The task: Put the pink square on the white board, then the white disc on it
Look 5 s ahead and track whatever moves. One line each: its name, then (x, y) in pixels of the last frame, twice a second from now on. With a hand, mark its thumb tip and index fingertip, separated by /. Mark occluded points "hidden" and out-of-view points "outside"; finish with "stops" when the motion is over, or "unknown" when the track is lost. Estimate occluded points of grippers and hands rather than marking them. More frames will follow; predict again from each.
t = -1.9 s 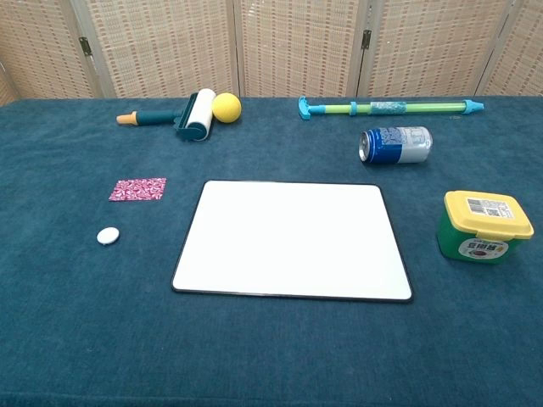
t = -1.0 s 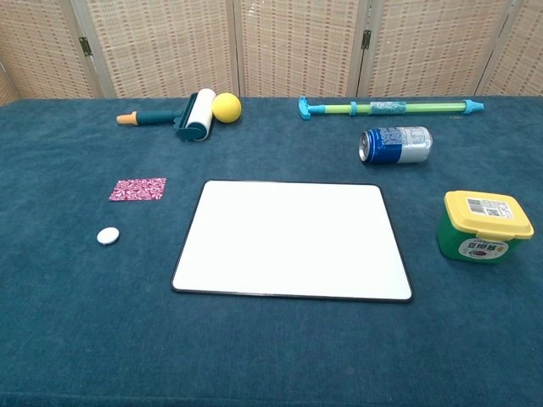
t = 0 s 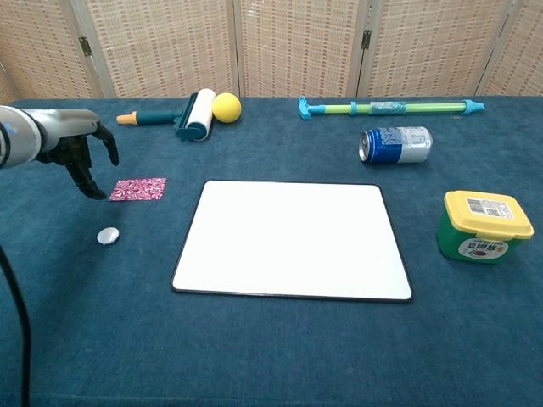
pink patterned card: (138, 189) (138, 189) (138, 189) (138, 189) (138, 189) (138, 190) (138, 189) (150, 188) (190, 199) (246, 214) (289, 222)
robot hand: (104, 197)/(116, 165) (129, 197)/(136, 168) (140, 201)/(146, 173) (141, 204)/(147, 178) (141, 203)/(144, 178) (142, 203)/(144, 179) (140, 202)/(144, 178) (152, 201)/(156, 175) (193, 215)/(197, 185) (248, 232)/(253, 199) (283, 234)/(289, 200)

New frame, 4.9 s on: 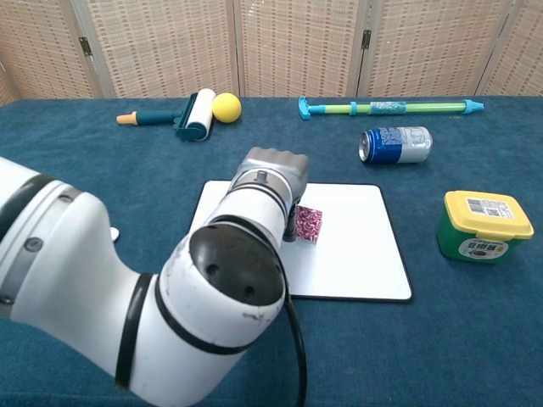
white disc: (108, 236) hidden (108, 236) (108, 236) (108, 236) (108, 236) (108, 236) (108, 236) (113, 235) (123, 226) (177, 214)
robot hand: (289, 239)/(295, 207) (257, 214)/(265, 173) (173, 222)/(181, 185) (125, 231)/(131, 201) (108, 238)/(114, 210) (106, 244)/(112, 216) (107, 249)/(112, 223) (108, 249)/(109, 226) (112, 248)/(114, 225) (123, 239)/(124, 216) (177, 229)/(177, 205)

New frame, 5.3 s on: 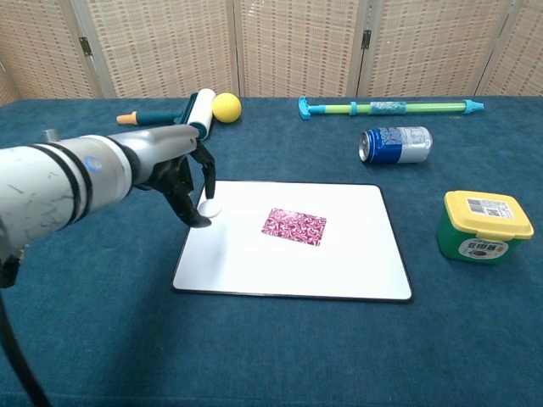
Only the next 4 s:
white disc: (210, 208) (261, 215) (300, 220) (309, 219) (302, 216) (300, 224) stops
robot hand: (209, 223)/(210, 198) (258, 230)/(260, 205) (296, 231)/(300, 211) (305, 231)/(308, 210) (298, 228)/(302, 208) (292, 229)/(305, 200) (178, 218)/(191, 182) (20, 209)/(27, 174) outside

